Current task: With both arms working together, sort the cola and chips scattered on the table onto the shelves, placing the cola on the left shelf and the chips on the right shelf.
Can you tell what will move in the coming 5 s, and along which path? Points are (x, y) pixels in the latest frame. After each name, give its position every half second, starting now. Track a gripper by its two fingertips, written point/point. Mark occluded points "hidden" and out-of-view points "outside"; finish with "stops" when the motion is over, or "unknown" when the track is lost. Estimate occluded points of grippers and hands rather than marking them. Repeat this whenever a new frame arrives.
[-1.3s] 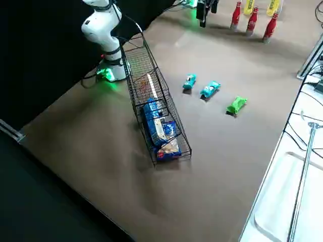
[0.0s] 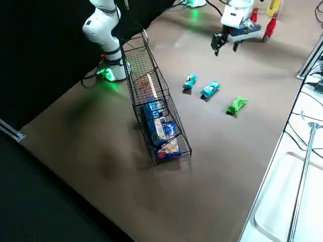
green chip bag: (236, 106) (236, 106) (236, 106) (236, 106) (233, 101) (230, 96) (205, 86) (180, 78) (165, 83) (152, 88) (150, 96)
red cola bottle: (270, 28) (270, 28) (270, 28) (270, 28) (270, 28) (270, 28) (270, 28) (270, 28) (273, 21) (275, 15) hidden
robot's left gripper: (263, 1)/outside (269, 12)/(273, 7) (271, 14)/(274, 10) (272, 15)/(275, 11) (274, 17)/(276, 13) (275, 17)/(277, 14) (275, 17)/(277, 14) (275, 17)/(276, 15) (276, 17)/(277, 15) outside outside
robot's right gripper: (217, 55)/(233, 51) (223, 78)/(237, 79) (231, 94)/(243, 95) (231, 101)/(242, 103) (238, 102)/(239, 102) (230, 95)/(231, 95) (203, 79)/(204, 79) (177, 72)/(178, 73) (152, 71)/(153, 71) (151, 83)/(157, 85) (156, 80)/(165, 82)

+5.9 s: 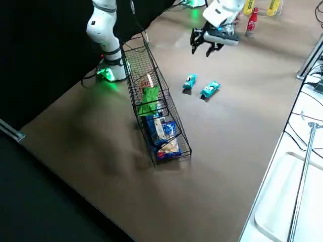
teal chip bag: (210, 90) (210, 90) (210, 90) (210, 90) (212, 86) (215, 83) (213, 77) (190, 56) (175, 56) (162, 61) (149, 66)
robot's left gripper: outside outside outside outside outside outside outside outside (253, 13)/(259, 7) (254, 14)/(258, 10) (253, 14)/(256, 10)
robot's right gripper: (193, 52)/(205, 54) (200, 66)/(211, 71) (205, 78)/(215, 82) (207, 82)/(216, 87) (208, 88)/(215, 91) (215, 88)/(217, 89) (217, 76)/(219, 76) (193, 59)/(196, 60) (165, 44)/(167, 45) (156, 59)/(158, 59) (151, 65)/(154, 66)

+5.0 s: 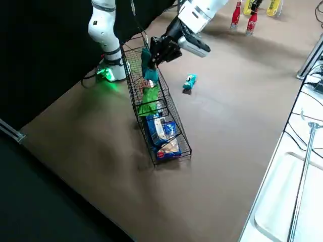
teal chip bag: (149, 66) (147, 73) (146, 76) stops
teal chip bag: (189, 83) (189, 83) (189, 83) (189, 83) (189, 83) (190, 83) (190, 83) (191, 82) (202, 72) (185, 60) (164, 47)
red cola bottle: (252, 23) (253, 22) (261, 17) (267, 13) hidden hidden hidden hidden hidden hidden hidden
robot's left gripper: (253, 14)/(256, 10) (253, 13)/(255, 11) (258, 11)/(260, 9) outside outside outside outside outside outside outside outside
robot's right gripper: (151, 65)/(154, 66) (151, 64)/(158, 66) (165, 53)/(171, 54) (187, 49)/(198, 50) (192, 62)/(201, 65) (188, 70)/(196, 73) (185, 78)/(193, 81) (190, 82)/(192, 83) (202, 73)/(205, 74) (186, 51)/(188, 51) (161, 35)/(164, 36)

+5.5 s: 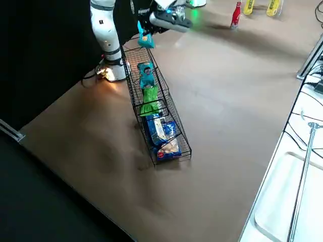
teal chip bag: (145, 36) (144, 42) (143, 48) (142, 53) (141, 54) stops
robot's left gripper: outside outside (232, 4)/outside (231, 6)/(238, 2) (232, 6)/(237, 3) (234, 5)/(239, 2) (235, 6)/(240, 3) stops
robot's right gripper: (146, 38)/(149, 38) (145, 50)/(148, 51) (143, 49)/(151, 51) (141, 47)/(149, 48) (155, 40)/(163, 41) (191, 41)/(199, 37) (199, 40)/(208, 34) (198, 39)/(213, 29) (195, 52)/(206, 38) (198, 43)/(207, 29) (196, 30)/(203, 16)

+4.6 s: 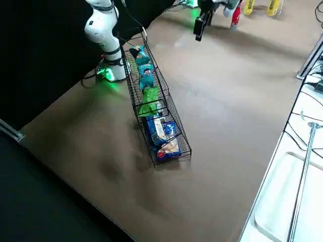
robot's left gripper: (236, 6)/(239, 5) (237, 6)/(239, 5) outside outside outside outside outside outside outside outside outside
robot's right gripper: (198, 39)/(207, 24) (195, 32)/(203, 18) (197, 32)/(204, 19) (198, 31)/(205, 19) (192, 32)/(199, 19) (189, 30)/(196, 16) (190, 28)/(197, 15) (189, 27)/(198, 15) (189, 26)/(198, 14) (190, 25)/(199, 13) (191, 23)/(199, 11)

